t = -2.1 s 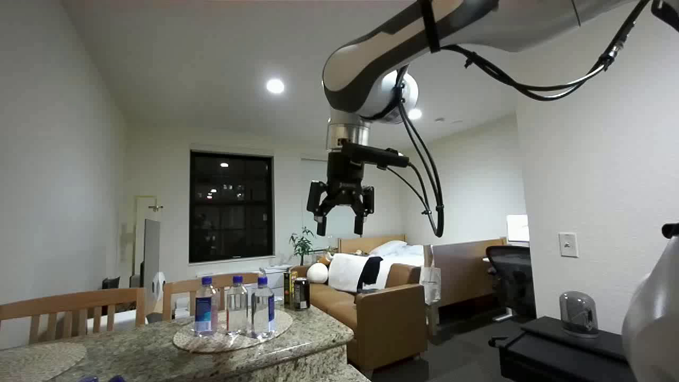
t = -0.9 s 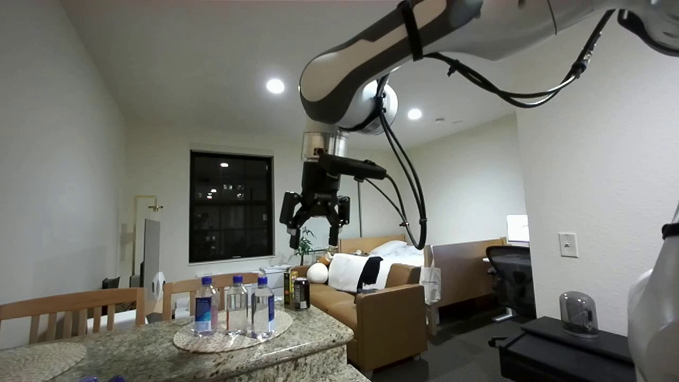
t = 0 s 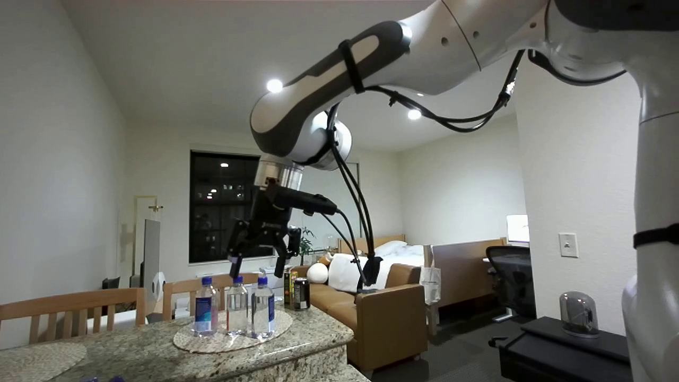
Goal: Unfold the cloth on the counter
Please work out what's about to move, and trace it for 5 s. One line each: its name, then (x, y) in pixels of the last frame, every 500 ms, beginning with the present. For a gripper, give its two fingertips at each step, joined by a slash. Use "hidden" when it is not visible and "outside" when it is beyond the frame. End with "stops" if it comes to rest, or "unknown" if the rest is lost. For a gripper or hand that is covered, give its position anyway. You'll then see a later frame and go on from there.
gripper: (276, 277)/(235, 277) (260, 298)/(217, 301) (247, 317)/(201, 323) (245, 344)/(198, 358) (246, 363)/(200, 381) (242, 379)/outside outside outside outside outside outside

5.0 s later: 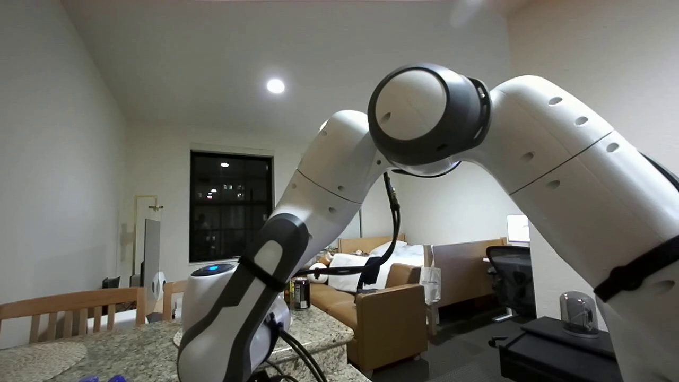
gray cloth: hidden hidden hidden hidden hidden hidden hidden hidden (238, 376) (255, 372) (274, 367)
gripper: outside outside outside outside outside outside outside outside (230, 380)/outside (257, 353)/(249, 356) (277, 348)/(270, 351)

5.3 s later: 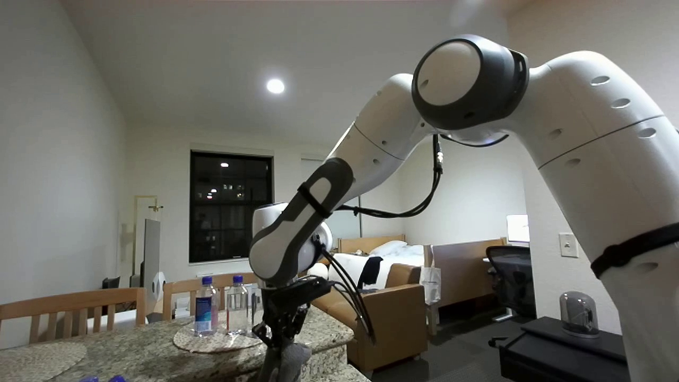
gray cloth: (284, 365) (292, 364) (300, 363) (303, 361) (318, 360) (332, 359) (348, 359) (362, 363) (366, 363) (379, 367) (392, 370)
gripper: (287, 354)/(281, 357) (296, 354)/(291, 358) (303, 349)/(298, 352) (309, 344)/(303, 347) (324, 342)/(318, 346) (339, 343)/(333, 346) (357, 342)/(351, 346) (372, 354)/(366, 357) (377, 350)/(371, 353) (386, 360)/(381, 363) (396, 367)/(391, 371)

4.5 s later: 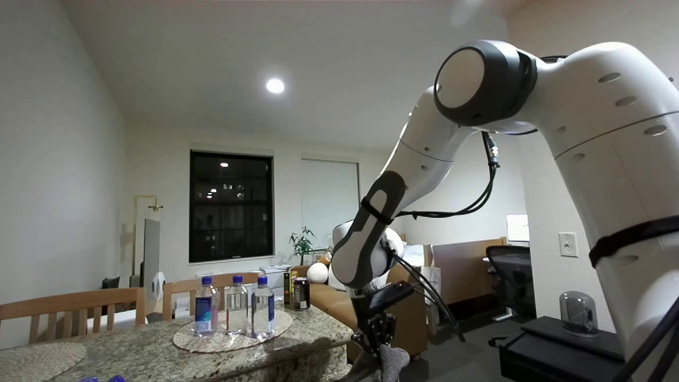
gray cloth: (380, 367) (393, 370) hidden hidden hidden (384, 379) stops
gripper: (387, 361)/(382, 364) (396, 368)/(392, 372) outside outside outside outside (384, 370)/outside (376, 357)/(352, 376) (371, 342)/(342, 358) (379, 320)/(350, 337) (391, 305)/(365, 324)

